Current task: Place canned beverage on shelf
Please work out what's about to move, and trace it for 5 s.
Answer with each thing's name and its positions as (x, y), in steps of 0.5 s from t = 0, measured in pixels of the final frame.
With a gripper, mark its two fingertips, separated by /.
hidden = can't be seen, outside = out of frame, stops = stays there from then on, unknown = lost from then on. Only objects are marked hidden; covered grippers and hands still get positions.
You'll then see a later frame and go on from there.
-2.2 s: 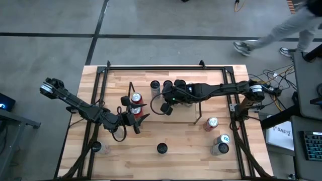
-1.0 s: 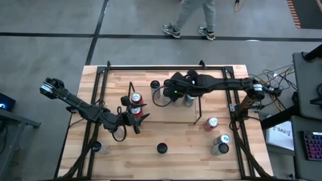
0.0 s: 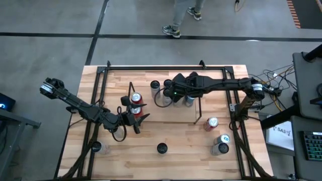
robot's left gripper: (147, 104)/(150, 113) (147, 104)/(150, 113) (147, 104)/(150, 113) (147, 104)/(150, 113) (147, 104)/(150, 113) (147, 104)/(150, 113) (148, 104)/(151, 113) (147, 111)/(150, 120) (150, 117)/(153, 126) (162, 132)/(164, 142) (167, 140)/(169, 151)
robot's right gripper: (180, 85)/(180, 85) (178, 85)/(178, 85) (177, 86)/(177, 86) (177, 95)/(177, 95) (178, 94)/(178, 94) (176, 95)/(176, 94) (181, 107)/(181, 107) (186, 121)/(186, 121) (189, 129)/(189, 129) (190, 130)/(190, 130) (191, 132)/(191, 132)

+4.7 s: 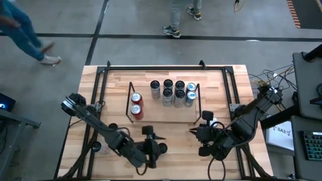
silver can with black lid: (162, 148) (162, 148) (162, 148) (163, 144) (163, 140) (163, 133) (162, 122) (160, 113) stops
robot's left gripper: (166, 139)/(167, 149) (166, 140)/(168, 153) (164, 141)/(165, 155) (164, 141)/(166, 154) (166, 140)/(167, 149) (165, 119)/(170, 128) (162, 105)/(168, 112) (161, 105)/(167, 112) (159, 104)/(167, 111) (158, 100)/(164, 109) (146, 101)/(151, 109)
robot's right gripper: (190, 130)/(190, 130) (191, 133)/(191, 133) (191, 133)/(191, 133) (191, 133)/(191, 132) (191, 133)/(191, 132) (191, 133)/(191, 132) (191, 132)/(191, 132) (191, 132)/(191, 132) (191, 131)/(191, 131) (188, 128)/(188, 128) (174, 118)/(174, 117)

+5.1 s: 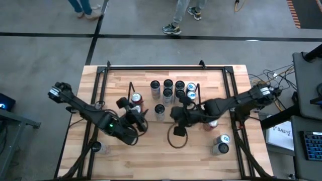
silver can with black lid: (159, 112) (159, 112) (159, 112) (158, 109) (156, 107) (155, 105) (154, 105) (154, 105) (155, 103) (155, 102) (155, 100)
robot's left gripper: (143, 102)/(148, 109) (145, 128)/(145, 130) (141, 119)/(141, 119) stops
robot's right gripper: (170, 115)/(171, 115) (161, 109)/(161, 109) (163, 114)/(163, 114) (163, 111)/(163, 111) (159, 109)/(159, 108) (158, 106)/(158, 106) (155, 108)/(155, 108) (152, 108)/(152, 108) (153, 105)/(153, 104) (154, 103)/(154, 103) (155, 101)/(155, 101)

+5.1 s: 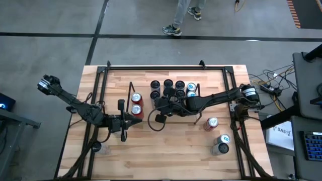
silver can with black lid: (116, 130) (116, 130) (116, 130) hidden hidden hidden hidden hidden hidden hidden (147, 139)
robot's left gripper: (142, 120)/(142, 120) (142, 120)/(142, 120) (142, 119)/(142, 120) (150, 122)/(150, 122) (131, 134)/(131, 134) (123, 132)/(123, 132) (115, 125)/(118, 133) (112, 119)/(115, 132) (114, 124)/(116, 133) (126, 127)/(127, 137) (148, 135)/(145, 146)
robot's right gripper: (155, 101)/(155, 101) (155, 100)/(155, 100) (159, 110)/(159, 110) (180, 118)/(180, 118) (187, 124)/(187, 124) (187, 124)/(187, 124) (187, 124)/(187, 124) (188, 125)/(188, 124) (188, 124)/(188, 124) (185, 127)/(185, 127) (179, 139)/(179, 139)

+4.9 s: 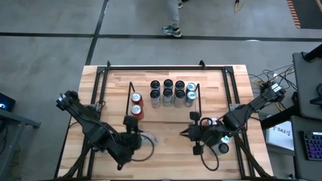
silver can with black lid: (146, 139) (153, 141) (161, 143) (165, 141) (164, 135) (164, 128) (169, 119) (173, 114) (177, 112) (175, 114) (173, 115)
robot's left gripper: (144, 132)/(142, 143) (158, 142)/(154, 152) (160, 140)/(156, 150) (163, 136)/(159, 146) (163, 134)/(160, 145) (159, 125)/(156, 137) (152, 120)/(151, 129) (151, 113)/(153, 120) (144, 106)/(148, 112) stops
robot's right gripper: (180, 134)/(180, 134) (178, 147)/(177, 143) (172, 152)/(169, 137) (165, 149)/(163, 134) (164, 146)/(163, 137) (166, 136)/(167, 127) (165, 125)/(170, 117) (173, 115)/(179, 110) (174, 115)/(181, 111) (170, 118)/(176, 114) (169, 117)/(175, 113)

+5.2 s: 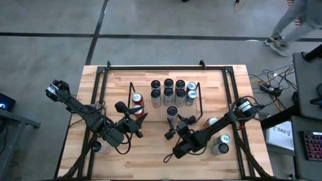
robot's left gripper: (144, 106)/(147, 112) (154, 124)/(154, 131) (156, 119)/(157, 131) (164, 114)/(168, 127) (168, 114)/(172, 126) (167, 110)/(173, 127) (169, 109)/(174, 126) (171, 110)/(176, 126) (172, 112)/(175, 124) (171, 112)/(175, 122) (171, 112)/(174, 121)
robot's right gripper: (168, 117)/(175, 113) (166, 121)/(173, 116) (171, 123)/(178, 116) (173, 118)/(181, 111) (171, 117)/(179, 110) (171, 115)/(179, 109) (167, 115)/(175, 108) (164, 116)/(171, 109) (163, 117)/(170, 111) (162, 119)/(171, 110) (162, 121)/(172, 110)

